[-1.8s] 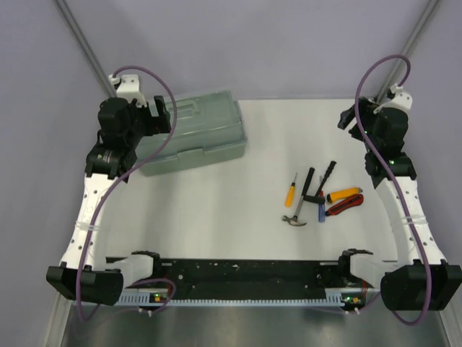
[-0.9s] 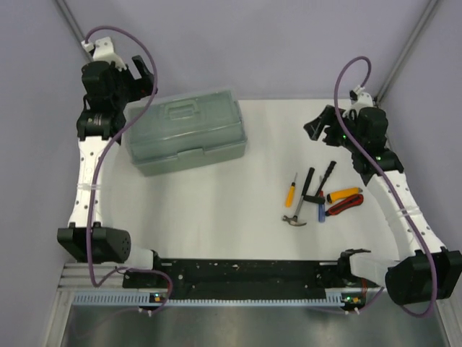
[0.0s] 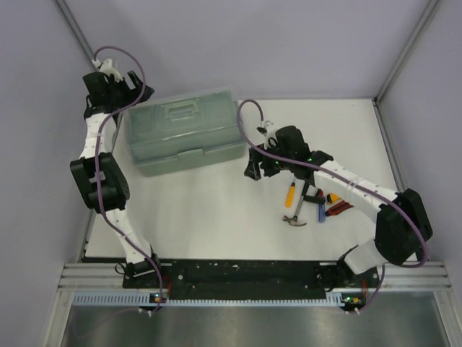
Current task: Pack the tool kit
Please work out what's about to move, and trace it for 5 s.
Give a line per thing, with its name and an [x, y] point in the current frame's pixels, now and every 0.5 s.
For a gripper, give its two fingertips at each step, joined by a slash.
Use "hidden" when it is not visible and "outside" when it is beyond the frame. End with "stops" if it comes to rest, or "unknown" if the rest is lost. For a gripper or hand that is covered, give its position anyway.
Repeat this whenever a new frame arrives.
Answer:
green toolbox with clear lid: [188, 133] [188, 136] [188, 142] [190, 144] [189, 143] [188, 142] [192, 145] [199, 151] [201, 152] [202, 150] [205, 148]
robot's left gripper: [135, 96]/[152, 90] [142, 102]/[158, 101] [141, 118]/[157, 116] [159, 128]/[171, 122] [159, 132]/[172, 124] [133, 117]/[154, 111] [157, 122]/[171, 121] [171, 142]/[182, 137] [170, 148]/[181, 141] [172, 149]/[181, 142] [176, 147]/[184, 139]
robot's right gripper: [245, 172]/[260, 166] [234, 158]/[248, 153] [232, 148]/[247, 147] [234, 141]/[249, 141] [237, 134]/[251, 136] [243, 145]/[258, 146] [244, 148]/[258, 147] [239, 146]/[253, 146] [236, 141]/[251, 143] [236, 142]/[252, 147] [235, 133]/[246, 140]

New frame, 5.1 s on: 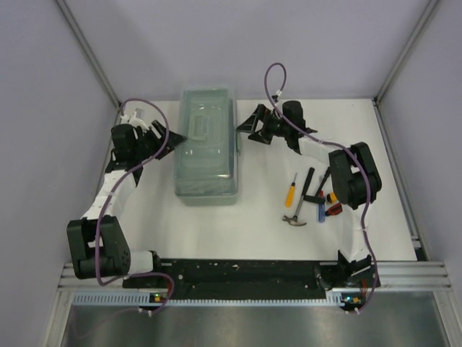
robot's left gripper: [178, 146]/[187, 138] [170, 136]/[187, 127] [176, 130]/[191, 121] [177, 127]/[192, 119] [179, 128]/[195, 120] [181, 126]/[196, 118] stops
robot's right gripper: [236, 130]/[247, 138] [237, 139]/[245, 148] [238, 139]/[237, 152] [237, 139]/[236, 151] [235, 143]/[237, 149] [235, 140]/[237, 148] [234, 143]/[235, 149] [234, 142]/[236, 148] [233, 140]/[237, 148] [234, 134]/[234, 144] [234, 137]/[234, 144]

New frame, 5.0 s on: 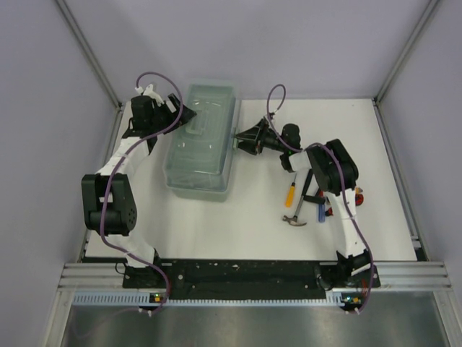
green toolbox with clear lid: [202, 142] [202, 142] [202, 142] [204, 142] [204, 142] [206, 145] [207, 147] [207, 147] [211, 148] [224, 149] [227, 149]
robot's left gripper: [183, 124]/[197, 115] [183, 124]/[197, 115] [182, 124]/[197, 115] [182, 124]/[197, 115] [183, 125]/[198, 115] [179, 127]/[195, 117] [177, 130]/[195, 122] [165, 120]/[183, 113] [177, 138]/[188, 132] [195, 137]/[198, 135] [196, 138]/[199, 136]
robot's right gripper: [234, 137]/[234, 144] [234, 136]/[235, 144] [234, 136]/[238, 143] [237, 134]/[239, 141] [246, 139]/[248, 154] [259, 135]/[267, 149] [242, 126]/[258, 131] [221, 122]/[234, 123] [194, 123]/[206, 122] [202, 124]/[214, 124] [205, 123]/[216, 124]

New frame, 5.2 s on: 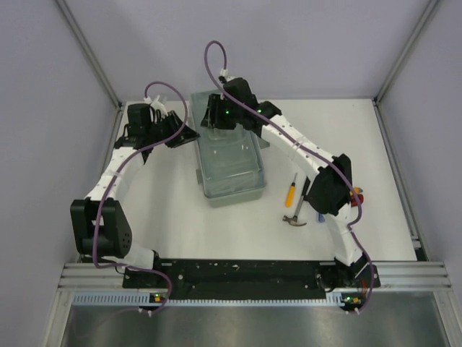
green toolbox with clear lid: [227, 149] [227, 149] [225, 148] [224, 148] [223, 147] [222, 139] [221, 133] [220, 132] [223, 128] stops
robot's left gripper: [196, 137]/[199, 135] [195, 135]/[198, 133] [201, 125]/[205, 123] [208, 130]/[213, 127] [212, 133]/[214, 131] [210, 116]/[212, 115] [209, 105]/[211, 103] [205, 106]/[207, 105] [184, 102]/[185, 101] [175, 112]/[176, 111] [169, 121]/[170, 120]
robot's right gripper: [202, 125]/[212, 126] [202, 123]/[210, 125] [199, 120]/[205, 124] [199, 118]/[203, 123] [211, 115]/[219, 120] [258, 119]/[270, 123] [255, 143]/[265, 145] [253, 159]/[257, 159] [263, 158]/[263, 158] [278, 154]/[279, 154] [280, 154]/[281, 154]

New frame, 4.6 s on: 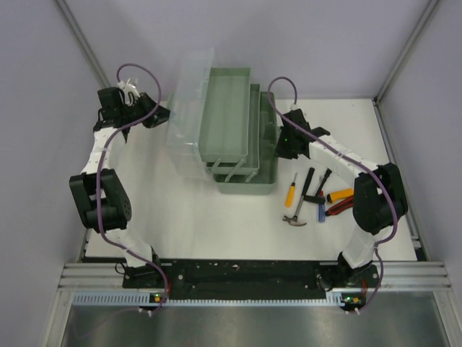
green toolbox with clear lid: [223, 126] [221, 127] [218, 128] [217, 129] stops
black mallet: [321, 185] [321, 185] [321, 185] [321, 185] [321, 185] [321, 185] [321, 185] [321, 185] [321, 185] [322, 183] [325, 161]
robot's left gripper: [173, 114]/[174, 113] [168, 125]/[169, 124] [167, 132]/[169, 129] [163, 141]/[169, 132] [156, 149]/[161, 142] [152, 157]/[157, 149] [122, 147]/[135, 133] [120, 103]/[138, 90] [181, 97]/[195, 98] [179, 99]/[193, 99] [161, 100]/[180, 96]
robot's right gripper: [279, 154]/[279, 154] [281, 154]/[281, 154] [283, 153]/[283, 153] [282, 153]/[283, 153] [282, 153]/[282, 153] [281, 152]/[281, 152] [280, 145]/[287, 149] [309, 142]/[322, 148] [322, 175]/[330, 179] [326, 180]/[327, 181] [329, 165]/[330, 166]

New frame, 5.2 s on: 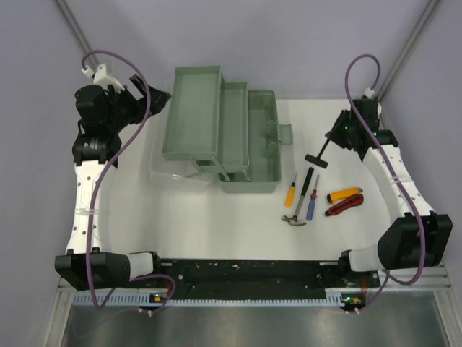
black mallet: [326, 143] [284, 116] [261, 138] [248, 149] [244, 154] stops
claw hammer: [300, 200] [300, 200] [300, 200] [300, 200] [300, 200] [300, 200] [300, 200] [300, 200] [300, 198] [304, 179] [309, 148]
robot's left gripper: [149, 104]/[168, 94] [161, 105]/[175, 96] [160, 103]/[174, 95] [163, 104]/[177, 96] [164, 105]/[178, 97] [163, 105]/[178, 97] [170, 108]/[185, 102] [174, 111]/[189, 105] stops
robot's right gripper: [329, 136]/[330, 137] [279, 112]/[280, 112] [258, 130]/[259, 131] [245, 141]/[246, 141] [241, 147]/[246, 149] [244, 138]/[251, 140] [293, 145]/[301, 148] [306, 180]/[310, 181] [306, 184]/[307, 184] [312, 160]/[313, 160] [315, 121]/[316, 121]

